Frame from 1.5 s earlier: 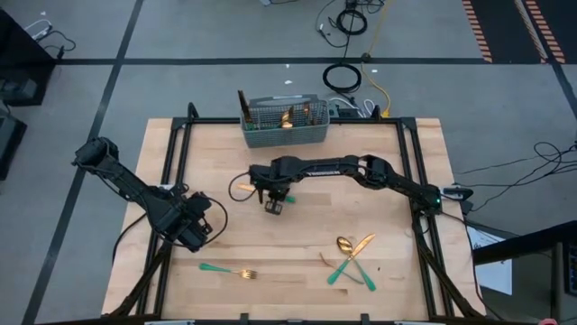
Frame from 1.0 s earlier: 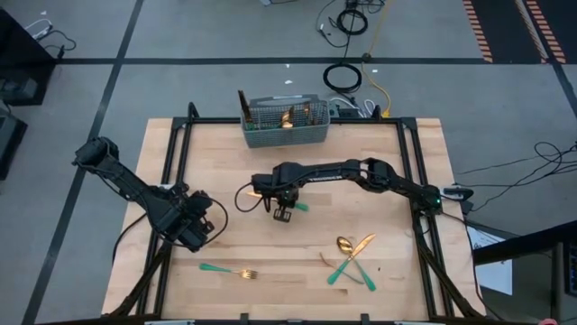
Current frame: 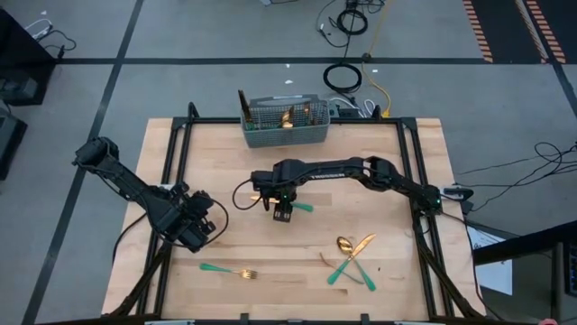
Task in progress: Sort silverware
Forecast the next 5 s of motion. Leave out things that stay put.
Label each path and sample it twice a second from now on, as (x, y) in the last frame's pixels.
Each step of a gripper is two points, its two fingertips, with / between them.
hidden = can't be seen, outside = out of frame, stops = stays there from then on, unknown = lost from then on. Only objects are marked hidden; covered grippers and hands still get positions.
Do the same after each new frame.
green-handled gold knife: (282, 203) (282, 202) (282, 201) (274, 199) (258, 180) (240, 152) (235, 115) (243, 97) (246, 106) (252, 111) (256, 112)
robot's right gripper: (284, 209)/(287, 198) (288, 210)/(289, 204) (288, 207)/(288, 206) (278, 199)/(278, 199) (262, 191)/(262, 191) (244, 155)/(244, 155) (235, 115)/(235, 115) (245, 95)/(245, 95) (243, 105)/(244, 105) (240, 105)/(244, 102) (286, 148)/(288, 141)

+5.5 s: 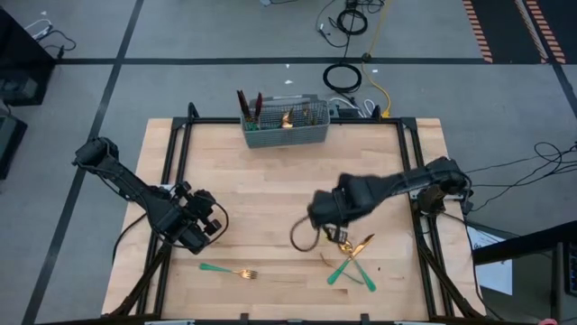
green-handled gold spoon: (356, 263) (356, 263) (356, 263) (356, 263) (356, 263) (356, 262) (348, 245) (331, 216) (311, 176) (300, 140) (292, 104)
robot's right gripper: (333, 212)/(335, 206) (346, 246)/(353, 239) (348, 258)/(356, 252) (348, 258)/(355, 252) (350, 255)/(351, 254) (350, 254)/(350, 254) (345, 244)/(345, 244) (326, 211)/(326, 211) (308, 169)/(308, 169) (298, 133)/(298, 133) (288, 93)/(288, 93)

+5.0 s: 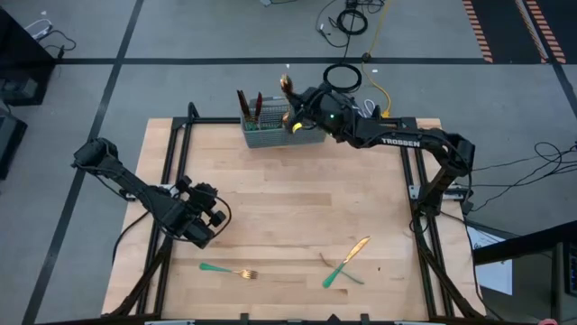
green-handled gold spoon: (292, 104) (278, 106) (270, 113) (270, 116) (270, 116) (258, 123) stops
robot's right gripper: (288, 93)/(288, 93) (271, 96)/(271, 96) (264, 106)/(264, 106) (265, 112)/(268, 110) (265, 113)/(269, 110) (264, 115)/(271, 111) (270, 150)/(273, 140) (316, 227)/(317, 216) (325, 264)/(327, 254) (325, 269)/(327, 258) (327, 268)/(329, 261)

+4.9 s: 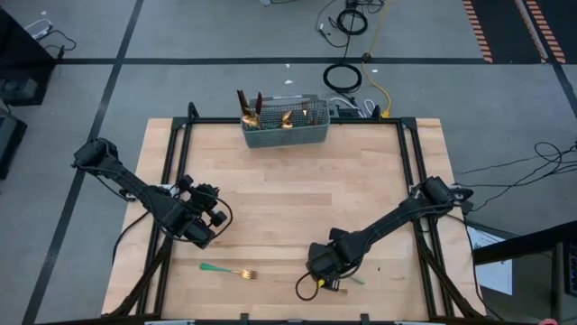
green-handled gold fork: (342, 271) (342, 269) (328, 246) (305, 181) (298, 115) (302, 91) (298, 103) (298, 105) hidden (291, 122) (289, 123)
robot's right gripper: (327, 267)/(329, 259) (329, 265)/(329, 264) (319, 249)/(319, 249) (291, 177)/(291, 177) (289, 105)/(289, 105) (297, 80)/(297, 80) (294, 92)/(294, 92) (294, 95)/(295, 95) (292, 100)/(295, 99) (306, 122)/(308, 118) (345, 216)/(345, 210)

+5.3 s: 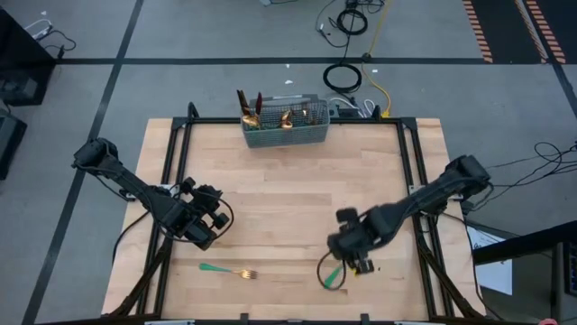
green-handled gold knife: (346, 262) (346, 262) (346, 262) (346, 260) (343, 253) (333, 231) (318, 184) (303, 131) (287, 107) (273, 103) (268, 94)
robot's right gripper: (347, 251)/(344, 241) (341, 277)/(336, 266) (343, 274)/(338, 264) (343, 266)/(342, 265) (339, 260)/(339, 260) (324, 237)/(324, 237) (312, 190)/(312, 190) (298, 129)/(298, 129) (284, 113)/(284, 113) (264, 111)/(264, 111) (262, 105)/(262, 105)

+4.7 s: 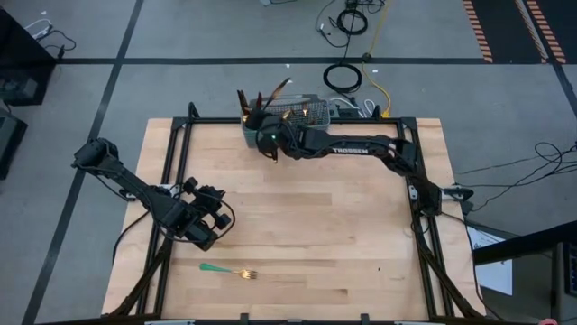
green-handled gold knife: (269, 102) (265, 94) (259, 96) (257, 99) (254, 109) (255, 120) (258, 122) stops
robot's left gripper: (224, 191)/(225, 193) (224, 191)/(225, 193) (224, 191)/(225, 193) (224, 191)/(226, 192) (225, 189)/(227, 191) (225, 189)/(226, 191) (225, 190)/(226, 192) (225, 192)/(226, 193) (220, 208)/(221, 209) (223, 261)/(223, 261) (211, 272)/(211, 272)
robot's right gripper: (263, 111)/(263, 111) (261, 105)/(261, 105) (257, 103)/(257, 103) (254, 109)/(254, 109) (256, 115)/(256, 115) (259, 113)/(252, 114) (265, 94)/(258, 92) (292, 59)/(296, 49) (267, 186)/(268, 175) (289, 210)/(287, 199) (290, 213)/(288, 203)

